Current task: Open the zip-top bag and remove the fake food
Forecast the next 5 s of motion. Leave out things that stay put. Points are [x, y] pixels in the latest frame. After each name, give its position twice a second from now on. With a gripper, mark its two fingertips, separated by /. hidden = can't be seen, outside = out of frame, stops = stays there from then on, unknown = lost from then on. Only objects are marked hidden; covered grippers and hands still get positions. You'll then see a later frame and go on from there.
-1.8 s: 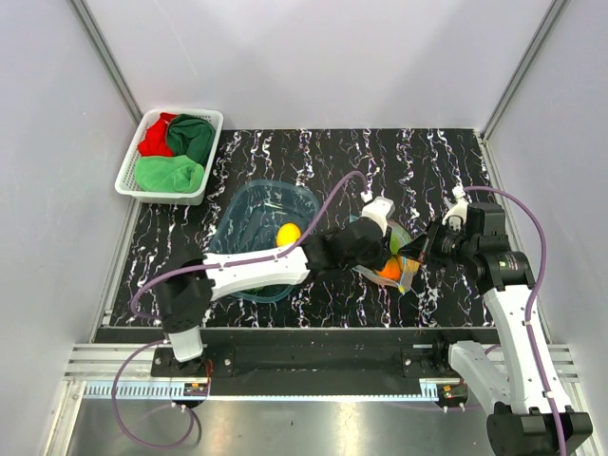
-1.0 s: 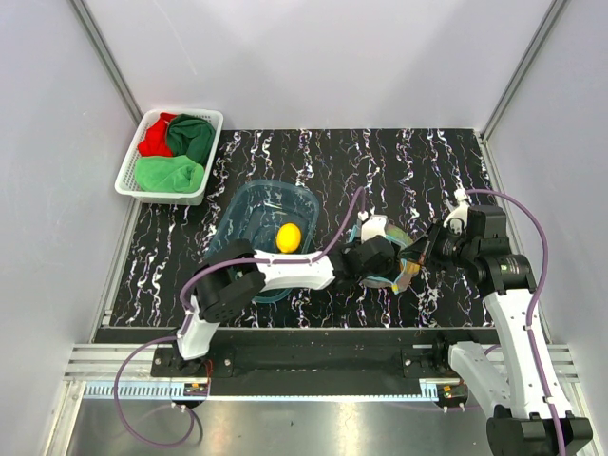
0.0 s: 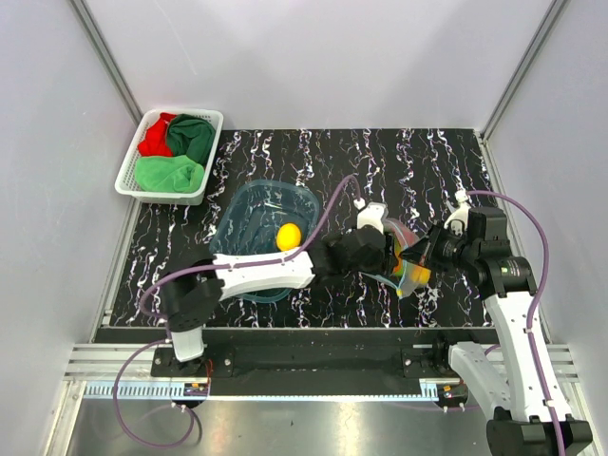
green and orange mango: [394, 256] [386, 258] [335, 255] [272, 246] [239, 242] [239, 240] stops
robot's left gripper: [378, 257]/[395, 261] [375, 264]/[391, 271] [322, 255]/[338, 262] [229, 243]/[246, 237] [234, 250]/[250, 243] [235, 246]/[259, 236] [337, 237]/[348, 240] [390, 249]/[396, 251] [378, 264]/[401, 268] [380, 264]/[397, 267] [371, 260]/[390, 265]

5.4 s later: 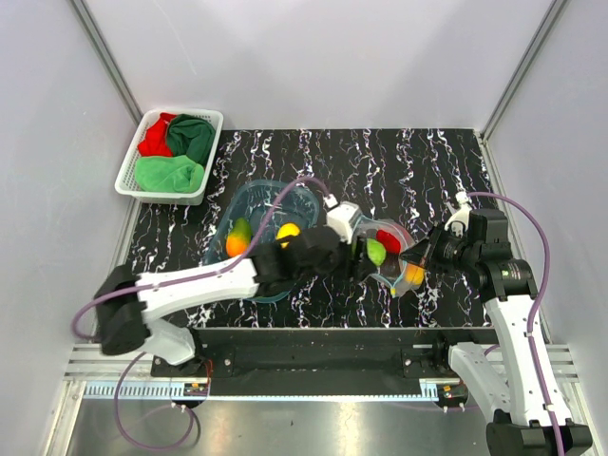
clear zip-top bag: [388, 256] [385, 255] [386, 255] [386, 255] [385, 256] [383, 265] [384, 268] [391, 276] [398, 279] [368, 280] [368, 281]
bumpy green custard apple: [373, 253] [278, 208] [268, 216] [272, 208] hidden [279, 209] stops
oblong yellow-orange papaya: [414, 272] [414, 272] [414, 272] [414, 272] [412, 274] [402, 285] [402, 289] [411, 293] [420, 295] [387, 294] [382, 298]
red bell pepper: [388, 241] [388, 241] [388, 241] [388, 241] [387, 243] [381, 251] [388, 257] [399, 265] [404, 261] [371, 264] hidden
robot's left gripper: [356, 258]/[374, 267] [264, 221]/[285, 220] [253, 220]/[272, 216] [250, 224]/[279, 217] [312, 227]/[327, 228] [371, 253]/[381, 257] [382, 266]/[391, 269] [394, 285]/[408, 289] [397, 288]/[417, 292] [355, 268]/[380, 271] [368, 282]/[382, 284]
robot's right gripper: [402, 256]/[402, 256] [402, 256]/[402, 256] [402, 256]/[402, 256] [402, 256]/[402, 256] [400, 256]/[400, 256] [391, 258]/[391, 258] [397, 263]/[397, 263] [412, 273]/[412, 273] [413, 276]/[413, 276] [381, 273]/[381, 273] [388, 275]/[388, 275]

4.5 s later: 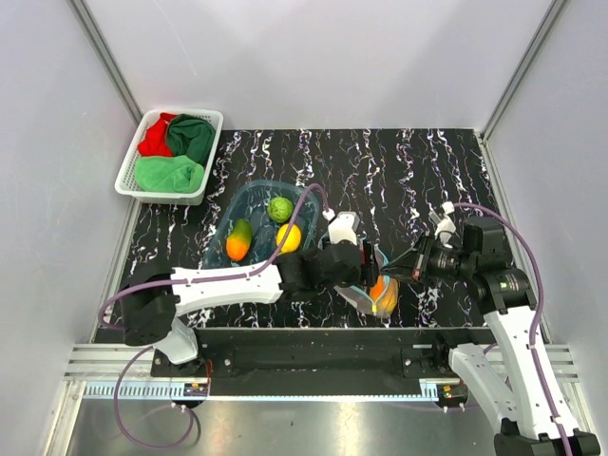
clear zip-top bag: [365, 280] [369, 281] [380, 286] [382, 287] [382, 276] [386, 269] stops
oblong yellow-orange papaya: [384, 294] [382, 298] [386, 302] [384, 298] [388, 276] [358, 266] [283, 237] [258, 228] [262, 217] stops
red bell pepper: [368, 264] hidden hidden hidden hidden [379, 258] stops
robot's left gripper: [354, 267]/[379, 270] [369, 284]/[384, 286] [376, 292]/[400, 295] [374, 291]/[390, 294] [373, 276]/[390, 283] [331, 270]/[347, 280] [251, 232]/[269, 229] [248, 230]/[264, 225] [244, 225]/[271, 217] [323, 231]/[337, 232] [389, 262]/[396, 265]
robot's right gripper: [382, 271]/[382, 271] [389, 276]/[389, 276] [390, 278]/[390, 278] [393, 277]/[393, 277] [404, 269]/[404, 269] [413, 265]/[413, 265] [413, 265]/[413, 265] [413, 265]/[413, 265] [412, 265]/[412, 265] [409, 265]/[409, 265] [407, 266]/[407, 266]

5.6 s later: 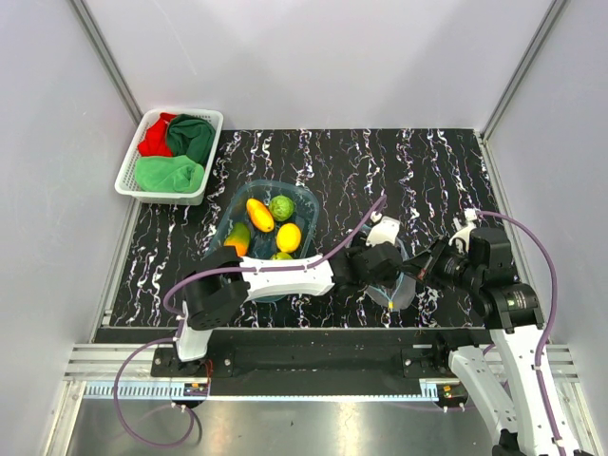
clear zip-top bag: [387, 270] [388, 269] [389, 270] [376, 277] [377, 277] [381, 276] [375, 281] [377, 285] [382, 287] stops
red bell pepper: hidden hidden [388, 255] [373, 265] hidden [386, 261] [378, 267] hidden hidden [385, 275] [382, 273]
robot's left gripper: [365, 259]/[390, 269] [365, 255]/[391, 264] [377, 255]/[387, 260] [350, 267]/[374, 276] [349, 263]/[380, 269] [350, 265]/[378, 270] [344, 270]/[368, 281] [355, 263]/[382, 277] [354, 265]/[381, 278] [353, 267]/[379, 279] [365, 269]/[392, 283]
robot's right gripper: [398, 266]/[398, 266] [397, 267]/[397, 267] [396, 267]/[396, 267] [380, 276]/[380, 276] [382, 277]/[382, 277] [382, 277]/[382, 277] [380, 277]/[380, 277] [376, 279]/[376, 279] [380, 256]/[396, 266] [408, 232]/[416, 237] [398, 268]/[400, 270]

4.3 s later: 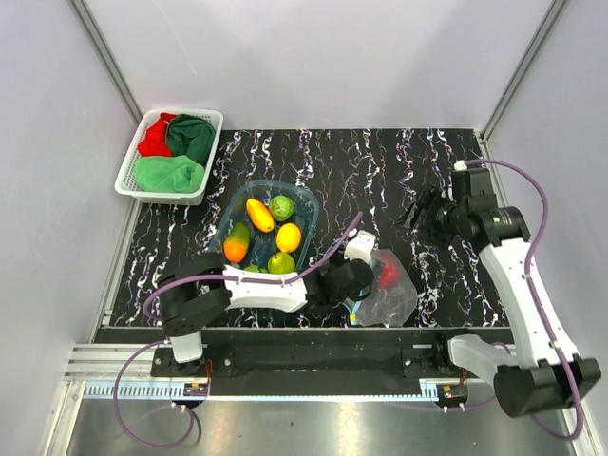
clear zip-top bag: [383, 289] [385, 286] [386, 285] [383, 282] [375, 267] [375, 258] [374, 250] [366, 244] [367, 235] [372, 220] [376, 218]
red bell pepper: [386, 276] [383, 274] [381, 274] hidden [357, 268] [359, 264] [360, 262] [359, 261] [360, 253] [362, 233] [367, 218]
robot's left gripper: [349, 267]/[375, 278] [361, 268]/[388, 281] [365, 275]/[392, 289] [359, 272]/[379, 281] [354, 262]/[375, 268] [352, 258]/[374, 259] [361, 260]/[383, 257] [349, 266]/[369, 266] [352, 257]/[371, 256] [353, 231]/[372, 227] [357, 222]/[376, 216]
robot's right gripper: [397, 224]/[417, 237] [402, 261]/[404, 263] [392, 268]/[393, 269] [397, 246]/[414, 258] [392, 259]/[413, 272] [378, 274]/[387, 296] [381, 278]/[381, 278] [386, 274]/[386, 274] [389, 271]/[389, 271] [396, 280]/[396, 280] [383, 266]/[392, 277]

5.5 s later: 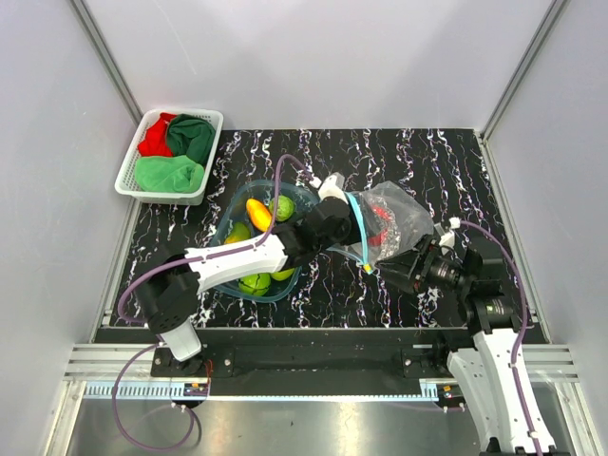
clear zip-top bag: [385, 225] [394, 220] [394, 218] [392, 218] [392, 217] [392, 206] [394, 206] [396, 210] [400, 226] [408, 250] [414, 256]
red bell pepper: [377, 226] [381, 229] [375, 235] [371, 238] [371, 236] [372, 223] [378, 223] [383, 228] [382, 237] [375, 243] [370, 239]
robot's left gripper: [367, 229]/[386, 223] [374, 232]/[393, 226] [368, 236]/[387, 230] [364, 242]/[381, 235] [362, 239]/[379, 231] [366, 229]/[382, 219] [374, 230]/[390, 221] [379, 232]/[394, 222] [382, 243]/[398, 234] [369, 251]/[389, 249] [329, 226]/[352, 227]
robot's right gripper: [377, 263]/[381, 274] [377, 266]/[378, 269] [383, 270]/[383, 270] [387, 272]/[387, 272] [387, 272]/[387, 272] [387, 275]/[389, 277] [376, 266]/[384, 277] [372, 264]/[377, 273] [376, 259]/[378, 261] [383, 261]/[383, 261] [400, 259]/[400, 259]

